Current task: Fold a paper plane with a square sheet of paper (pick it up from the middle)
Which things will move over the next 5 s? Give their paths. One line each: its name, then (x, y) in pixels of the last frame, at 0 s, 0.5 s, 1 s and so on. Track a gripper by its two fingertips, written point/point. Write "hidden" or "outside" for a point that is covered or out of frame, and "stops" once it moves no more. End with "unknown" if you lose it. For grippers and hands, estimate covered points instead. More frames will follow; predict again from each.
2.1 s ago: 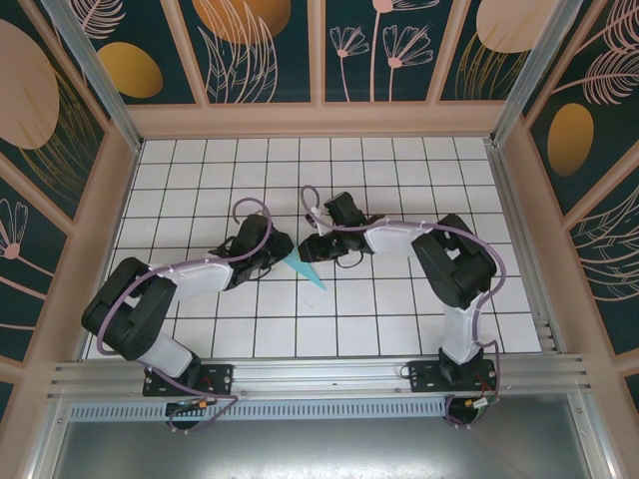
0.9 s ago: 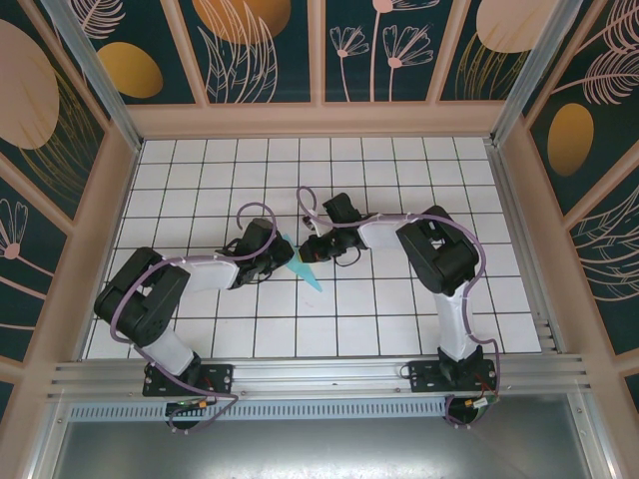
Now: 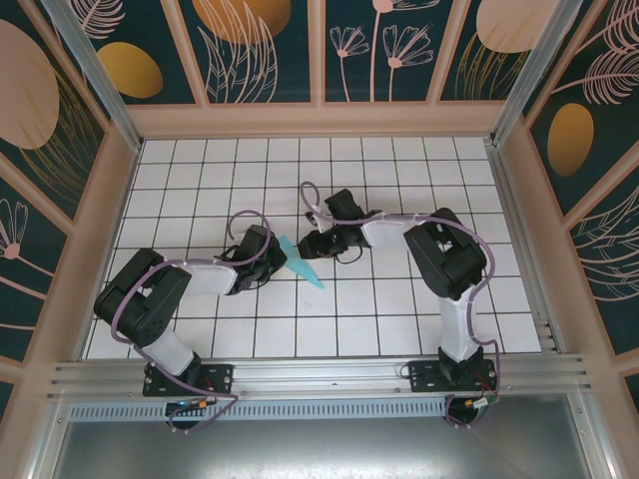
blue paper plane: (296, 260) (295, 261) (295, 261) (286, 258) (275, 252) (282, 258) stops
robot's left gripper: (279, 257)/(280, 256) (279, 257)/(280, 256) (289, 254)/(292, 252) (283, 255)/(285, 254) (264, 247)/(265, 246) (277, 252)/(277, 252) (279, 254)/(280, 253) (268, 246)/(269, 245) (257, 237)/(259, 236) (258, 228)/(260, 227) (271, 244)/(272, 244)
robot's right gripper: (299, 255)/(305, 254) (297, 263)/(300, 262) (300, 269)/(303, 269) (301, 270)/(303, 269) (301, 269)/(304, 269) (291, 265)/(293, 264) (288, 273)/(290, 273) stops

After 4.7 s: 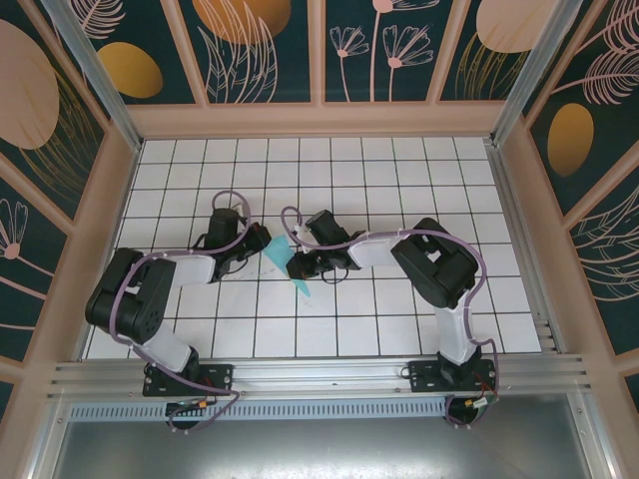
blue paper plane: (284, 259) (284, 259) (286, 260) (288, 261) (290, 262) (291, 262) (292, 263) (302, 259) (321, 248) (310, 264) (305, 266)
robot's left gripper: (268, 234)/(269, 234) (270, 244)/(270, 244) (263, 239)/(264, 239) (239, 232)/(248, 227) (261, 255)/(282, 244) (278, 260)/(292, 250) (273, 264)/(276, 261) (300, 237)/(300, 236) (307, 247)/(307, 246) (290, 267)/(291, 267) (290, 267)/(291, 266)
robot's right gripper: (289, 274)/(290, 274) (289, 274)/(290, 274) (289, 274)/(291, 273) (290, 254)/(302, 253) (334, 234)/(354, 237) (336, 235)/(356, 238) (336, 234)/(356, 238) (359, 220)/(378, 227) (358, 223)/(375, 230) (316, 259)/(328, 258) (306, 264)/(313, 262)

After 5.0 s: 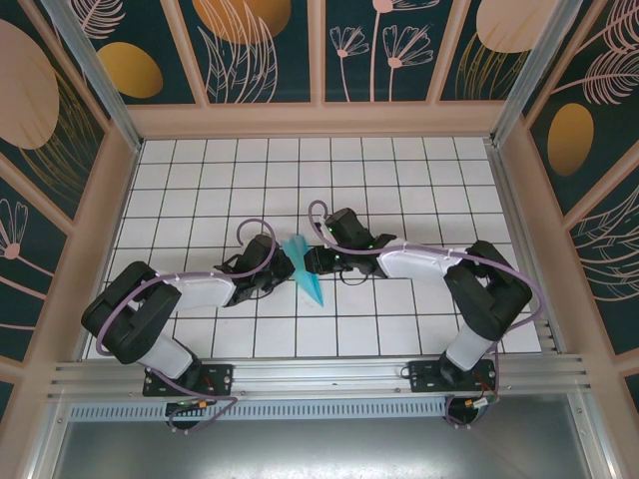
blue paper plane: (305, 266) (308, 264) (308, 265) (308, 267) (308, 267) (310, 267) (319, 243) (327, 221) (334, 208) stops
robot's left gripper: (290, 267)/(291, 266) (290, 267)/(291, 266) (290, 267)/(291, 267) (290, 267)/(291, 267) (291, 267)/(291, 267) (290, 269)/(295, 266) (265, 269)/(287, 255) (254, 271)/(281, 253) (254, 271)/(281, 254) (244, 258)/(272, 240) (197, 214)/(231, 199)
robot's right gripper: (306, 264)/(313, 262) (305, 267)/(318, 265) (306, 270)/(324, 267) (305, 275)/(321, 273) (306, 279)/(317, 277) (307, 277)/(316, 276) (321, 263)/(321, 263) (336, 213)/(338, 213) (336, 213)/(341, 213) (334, 211)/(342, 211) (343, 162)/(367, 166)

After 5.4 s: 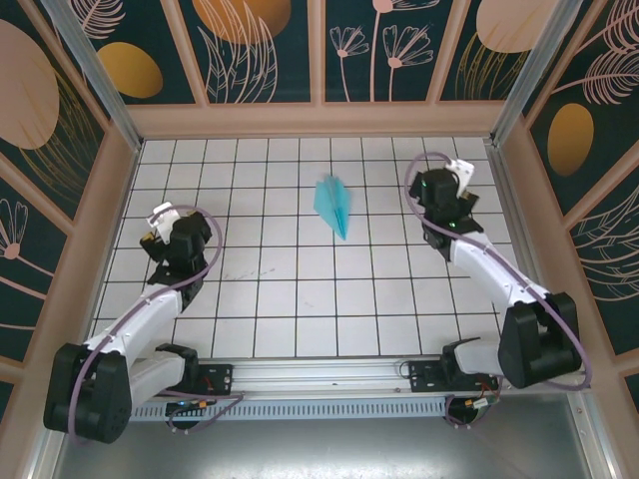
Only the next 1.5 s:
robot's left gripper: (153, 233)/(188, 215) (158, 239)/(193, 227) (166, 225)/(201, 217) (169, 221)/(205, 215)
robot's right gripper: (427, 178)/(462, 192) (446, 219)/(480, 232) (439, 213)/(473, 222) (436, 212)/(470, 220)

